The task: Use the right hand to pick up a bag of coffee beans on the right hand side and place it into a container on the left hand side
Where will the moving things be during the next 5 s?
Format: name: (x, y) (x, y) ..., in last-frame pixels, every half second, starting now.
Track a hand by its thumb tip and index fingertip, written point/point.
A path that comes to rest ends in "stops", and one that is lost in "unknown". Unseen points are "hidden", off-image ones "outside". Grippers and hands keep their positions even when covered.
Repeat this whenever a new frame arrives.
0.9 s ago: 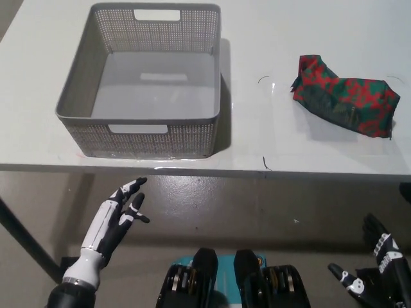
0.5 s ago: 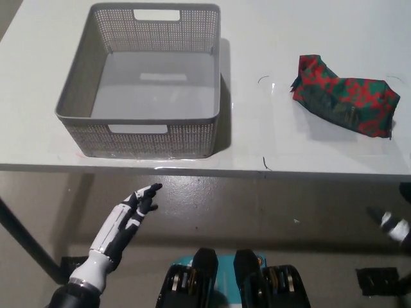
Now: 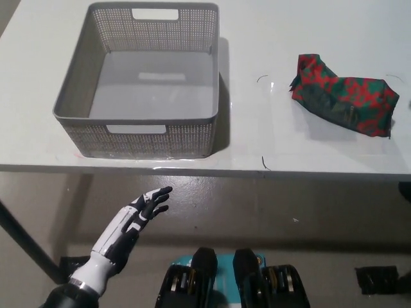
red and green coffee bag: (347, 101) (347, 101) (347, 101) (347, 101) (347, 101) (346, 99) (345, 95) (347, 87) (347, 83) (326, 44) (281, 13)
left hand: (153, 202)/(171, 188) (148, 222)/(166, 208) (149, 232)/(167, 217) (150, 235)/(168, 220) (153, 238)/(171, 221) (154, 238)/(172, 220) (151, 236)/(171, 218) (148, 234)/(168, 216) (145, 229)/(164, 210) (144, 229)/(163, 210) (146, 233)/(163, 213)
right hand: outside (386, 4)/(397, 0) (354, 39)/(365, 11) (337, 71)/(347, 34) (340, 87)/(346, 53) (337, 107)/(347, 73) (339, 114)/(351, 83) (350, 100)/(356, 73) (350, 92)/(356, 68) (334, 52)/(342, 25) (291, 15)/(301, 5)

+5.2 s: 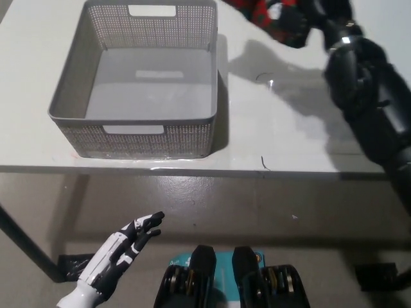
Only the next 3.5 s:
red and green coffee bag: (261, 3) (169, 13) (157, 77) (156, 98) stops
left hand: (146, 234)/(164, 214) (157, 238)/(171, 218) (163, 241)/(180, 221) (172, 240)/(186, 221) (172, 240)/(184, 220) (163, 234)/(175, 214) (148, 221)/(162, 203) (137, 211)/(152, 195)
right hand: (271, 1)/(283, 0) (176, 4)/(186, 0) (152, 23)/(155, 0) (196, 29)/(208, 0) outside (390, 87)/(403, 35) (325, 243)/(361, 165) (298, 282)/(325, 218)

